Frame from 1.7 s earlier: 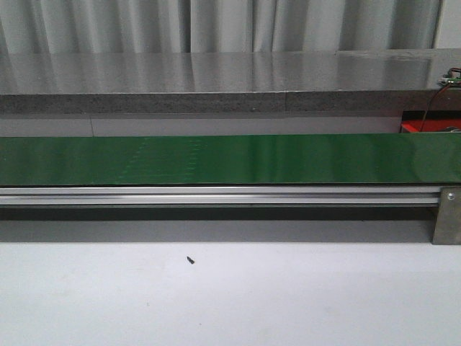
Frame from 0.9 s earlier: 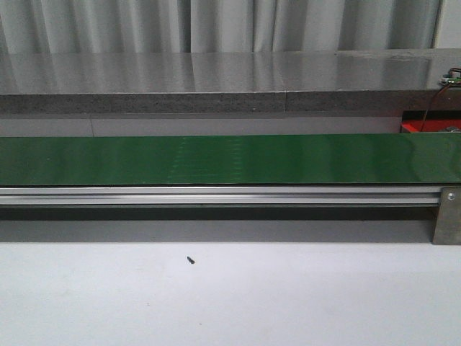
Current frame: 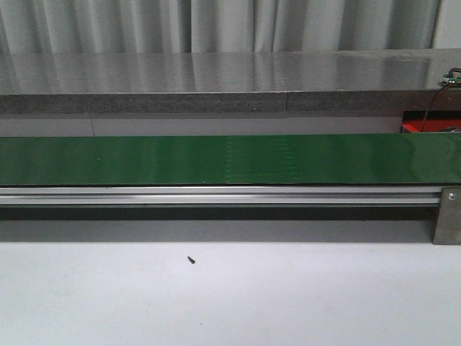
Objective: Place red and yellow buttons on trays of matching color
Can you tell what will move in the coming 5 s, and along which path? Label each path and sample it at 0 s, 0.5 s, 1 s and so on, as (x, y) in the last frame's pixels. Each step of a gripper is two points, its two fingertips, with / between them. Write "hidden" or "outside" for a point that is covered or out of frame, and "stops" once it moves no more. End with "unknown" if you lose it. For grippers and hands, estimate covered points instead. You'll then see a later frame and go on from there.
yellow push button: hidden hidden hidden hidden hidden (5, 134) (21, 134) (50, 133) (78, 133) (109, 132) (140, 132)

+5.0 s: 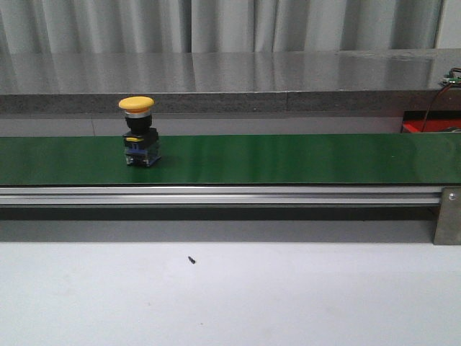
yellow push button: (140, 132) (171, 132) (202, 131) (232, 131) (264, 130) (296, 130) (328, 130) (360, 130) (392, 130) (425, 129) (456, 128)
yellow push button: hidden hidden hidden hidden hidden hidden (11, 131) (40, 131) (68, 131) (99, 131) (129, 130)
robot's right gripper: outside outside outside outside outside outside outside outside outside outside (441, 91)/outside

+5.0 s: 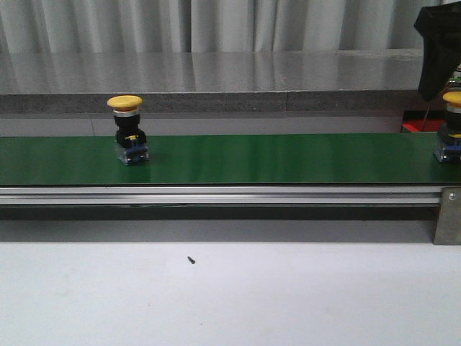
yellow push button: (456, 128) (460, 137) hidden hidden hidden hidden hidden hidden hidden hidden hidden
yellow push button: (129, 130) (159, 130) (187, 130) (217, 130) (247, 130) (279, 129) (310, 129) (341, 129) (364, 128) hidden hidden
robot's right gripper: (441, 91)/outside outside outside outside outside outside outside (359, 103)/(397, 102) (359, 131)/(380, 129) outside outside

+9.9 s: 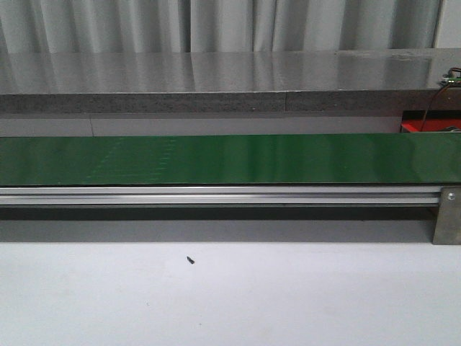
red push button: hidden hidden hidden hidden hidden hidden hidden hidden (14, 138) (33, 138) (65, 138)

